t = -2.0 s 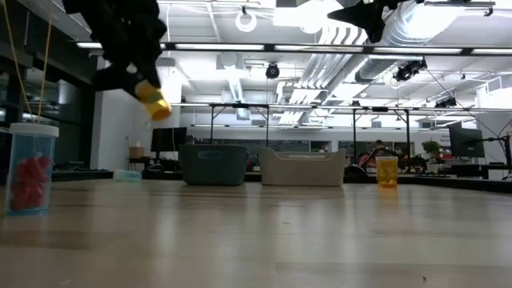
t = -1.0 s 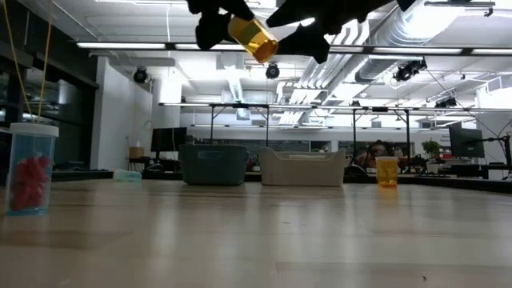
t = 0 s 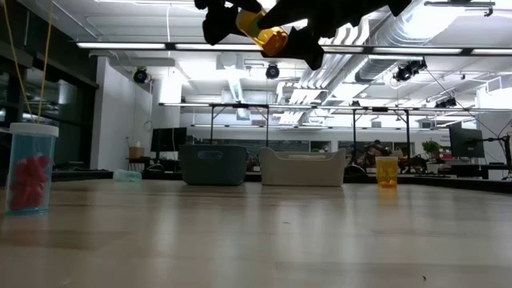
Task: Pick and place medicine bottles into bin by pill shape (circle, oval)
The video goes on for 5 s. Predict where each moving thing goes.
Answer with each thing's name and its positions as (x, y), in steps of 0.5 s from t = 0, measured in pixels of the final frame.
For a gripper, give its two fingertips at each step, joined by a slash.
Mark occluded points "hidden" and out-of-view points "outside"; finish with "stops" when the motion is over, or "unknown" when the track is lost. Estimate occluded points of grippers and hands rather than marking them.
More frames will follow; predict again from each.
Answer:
amber pill bottle: (262, 33) (262, 30) (262, 29) (266, 19) hidden hidden hidden hidden hidden hidden hidden
robot's left gripper: (258, 37)/(260, 19) (258, 37)/(261, 18) (258, 37)/(261, 13) (250, 23)/outside outside outside outside outside outside stops
robot's right gripper: (260, 27)/(263, 53) (261, 31)/(263, 50) (261, 31)/(263, 50) (264, 24)/(265, 42) outside outside outside stops

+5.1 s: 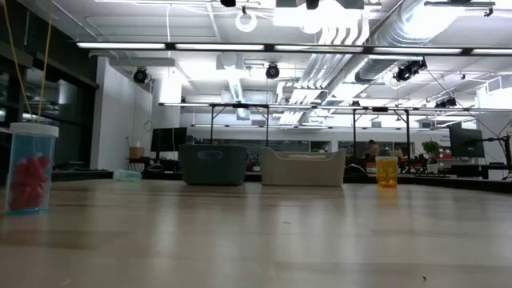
amber pill bottle: hidden hidden hidden hidden (290, 35) (292, 34) (306, 38) (318, 60) (318, 130) (318, 150) (317, 161)
robot's left gripper: outside outside (293, 47)/(300, 34) (299, 47)/(307, 35) (300, 46)/(307, 33) (299, 47)/(307, 33) (258, 42)/(262, 22) outside stops
robot's right gripper: outside outside outside/(292, 20) (295, 8)/(293, 34) (289, 12)/(289, 32) (290, 13)/(289, 31) (316, 19)/(315, 32) (310, 42)/(316, 48) (308, 120)/(318, 122) (308, 142)/(320, 142) (308, 154)/(322, 155)

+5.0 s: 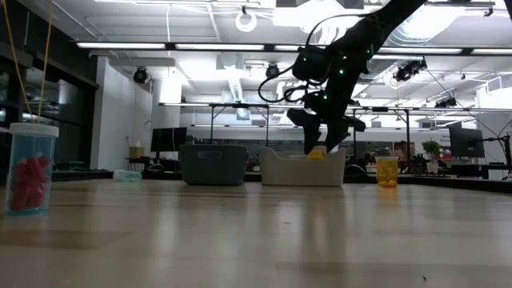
amber pill bottle: (386, 172) (386, 172) (386, 172) (386, 172) (386, 172) (386, 172) (386, 172) (386, 172) (387, 172) (387, 169) (380, 138)
robot's right gripper: (308, 154)/(322, 155) (308, 155)/(328, 156) (305, 115)/(323, 119) outside/(324, 19) outside outside/(334, 4) (369, 77)/(389, 80) (375, 138)/(395, 138) (378, 161)/(397, 159) (379, 167)/(394, 166) (380, 141)/(391, 141)

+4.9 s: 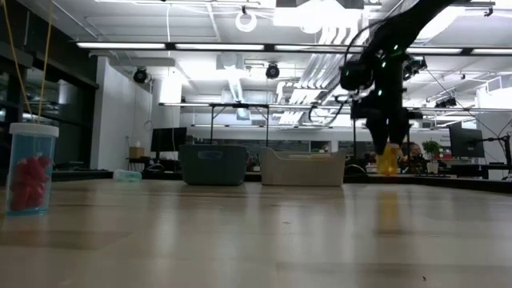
amber pill bottle: (387, 159) (352, 52) hidden hidden (289, 74) (282, 131) (286, 158) hidden hidden hidden hidden
robot's right gripper: (382, 155)/(393, 154) (352, 45)/(358, 57) outside outside (289, 46)/(295, 52) (278, 128)/(285, 130) (280, 155)/(288, 156) (278, 155)/(288, 156) (281, 113)/(288, 118) (310, 6)/(311, 32) outside/(322, 2)

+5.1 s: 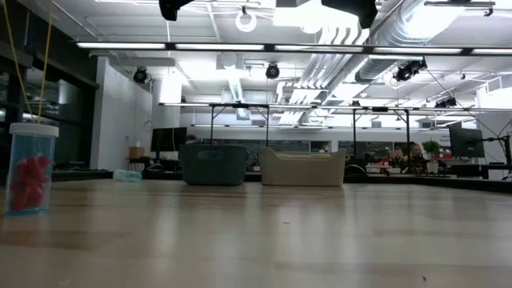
amber pill bottle: hidden hidden hidden hidden hidden hidden (486, 66) hidden hidden hidden (296, 120)
robot's left gripper: outside outside outside outside outside outside outside (220, 0)/outside outside stops
robot's right gripper: outside/(322, 2) outside/(343, 6) outside outside outside outside (506, 34)/(505, 51) outside/(300, 11) outside (281, 17)/(286, 25) (293, 118)/(301, 118)

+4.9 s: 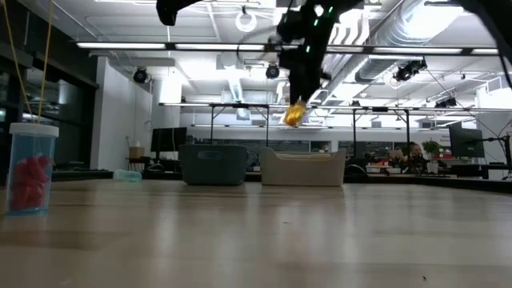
amber pill bottle: (295, 113) (298, 151) (304, 154) hidden hidden hidden hidden hidden hidden hidden hidden
robot's left gripper: outside outside outside outside outside (219, 2)/outside (218, 3)/outside (218, 3)/outside (178, 67)/(193, 60) (124, 148)/(136, 150) (136, 151)/(139, 157)
robot's right gripper: (294, 104)/(301, 105) (295, 143)/(303, 143) (300, 145)/(310, 145) (297, 145)/(310, 145) (278, 113)/(290, 119) (295, 4)/(297, 35) outside outside outside outside/(311, 2) outside/(311, 3)

